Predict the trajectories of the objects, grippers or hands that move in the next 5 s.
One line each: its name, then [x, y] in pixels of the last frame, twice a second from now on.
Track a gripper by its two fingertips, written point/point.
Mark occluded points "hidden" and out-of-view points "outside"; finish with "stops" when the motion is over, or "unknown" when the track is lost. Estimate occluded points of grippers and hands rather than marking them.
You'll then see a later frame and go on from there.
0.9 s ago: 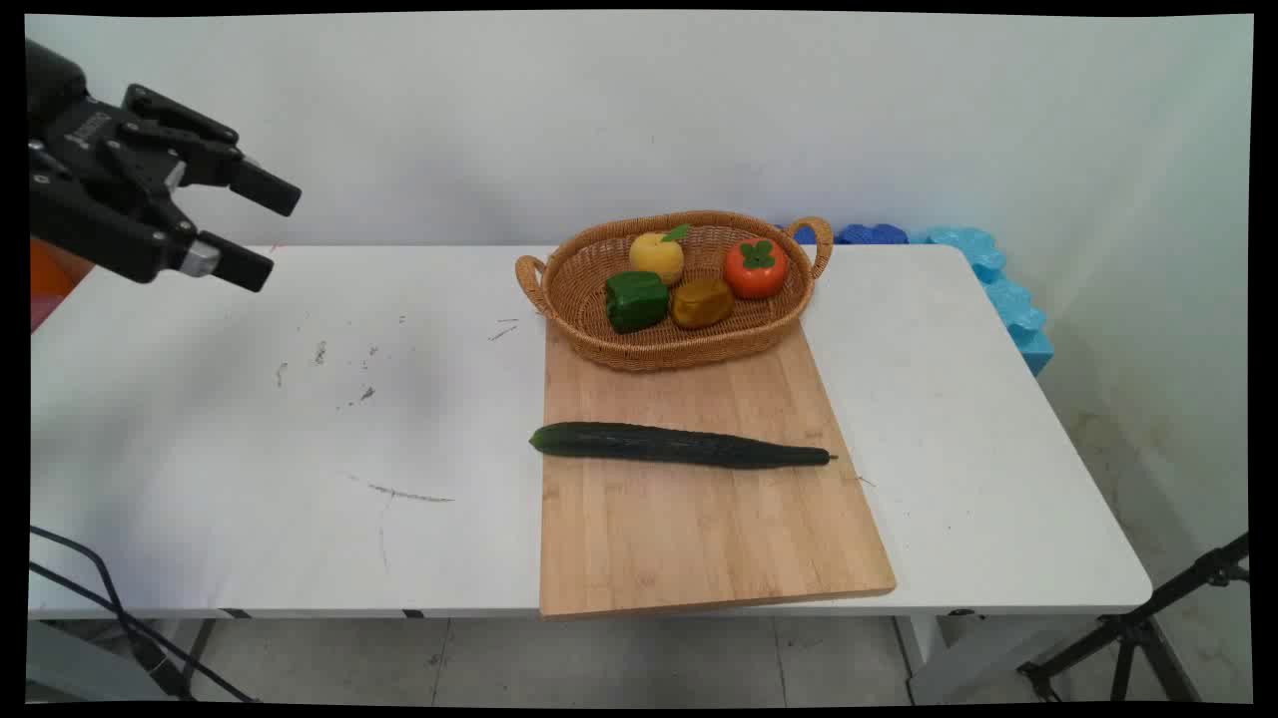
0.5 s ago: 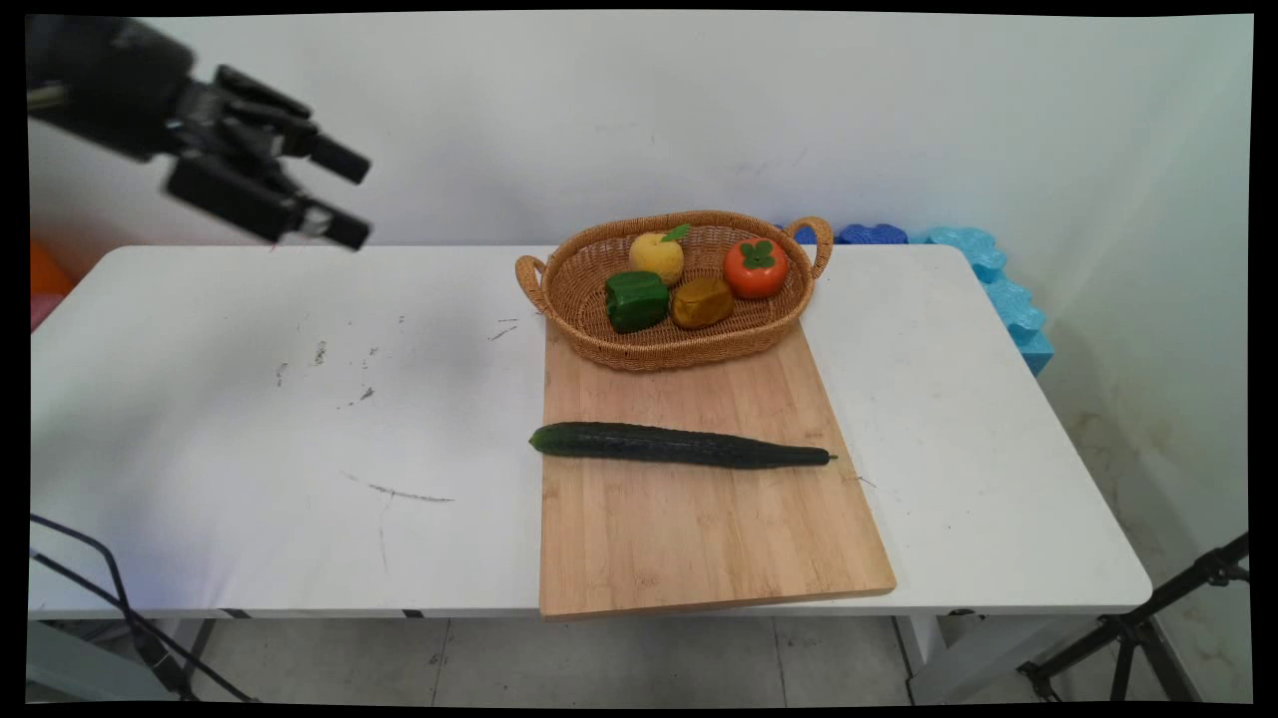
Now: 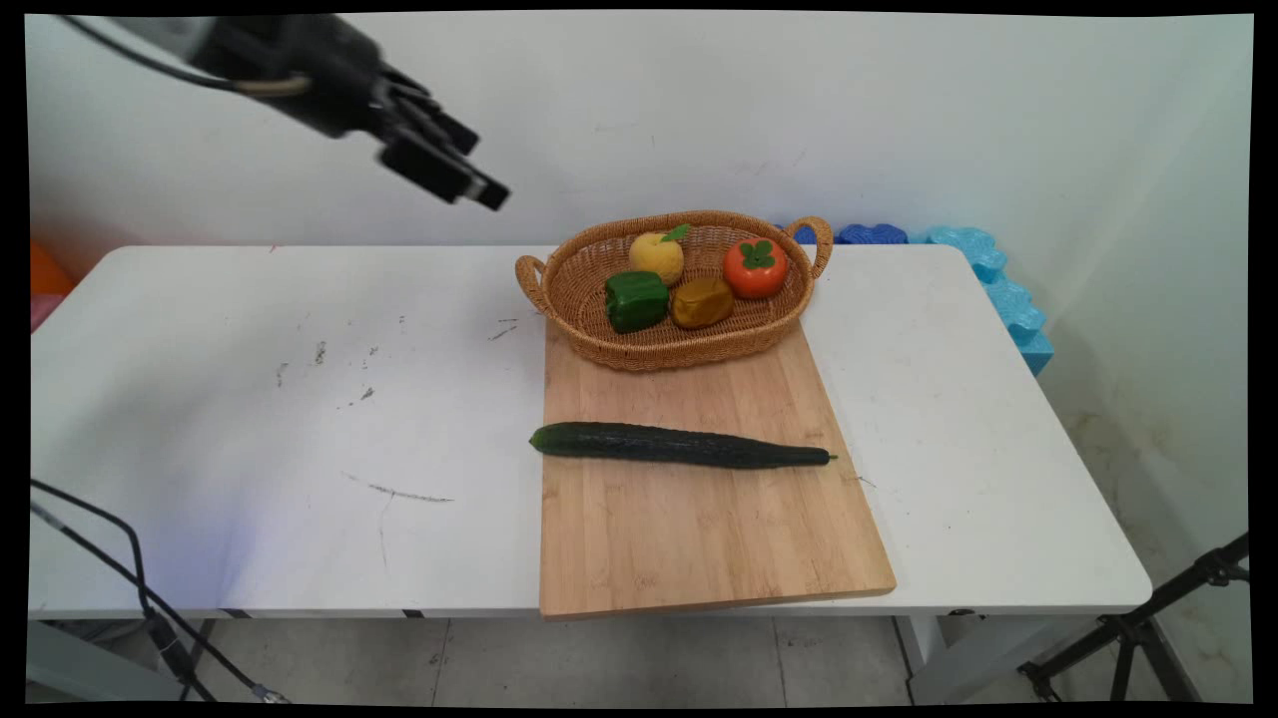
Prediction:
brown toy potato: [701, 301] [701, 301] [701, 301] [701, 301] [706, 304] [712, 308] [717, 280] [722, 238] [728, 274] [732, 381] [731, 473]
robot gripper: [503, 197]/[475, 142] [600, 222]/[561, 173] [669, 259]/[635, 209] [710, 289]/[682, 234] [720, 298]/[694, 252] [727, 306]/[704, 271] [732, 282]/[710, 252] [737, 244]/[715, 213] [741, 286]/[722, 247] [734, 402]/[728, 357] [721, 498]/[731, 451]

